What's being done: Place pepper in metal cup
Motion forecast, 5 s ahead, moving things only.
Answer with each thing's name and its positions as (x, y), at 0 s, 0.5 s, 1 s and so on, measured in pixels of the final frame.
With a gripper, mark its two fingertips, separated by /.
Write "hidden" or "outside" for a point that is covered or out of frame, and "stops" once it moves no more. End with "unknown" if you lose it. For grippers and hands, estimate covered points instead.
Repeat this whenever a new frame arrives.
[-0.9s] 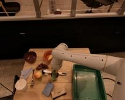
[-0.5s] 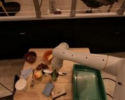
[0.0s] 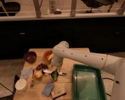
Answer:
green pepper: (56, 75) (58, 75) stops
robot gripper: (51, 69)/(59, 72) (47, 66)/(62, 71) (46, 66)/(62, 71) stops

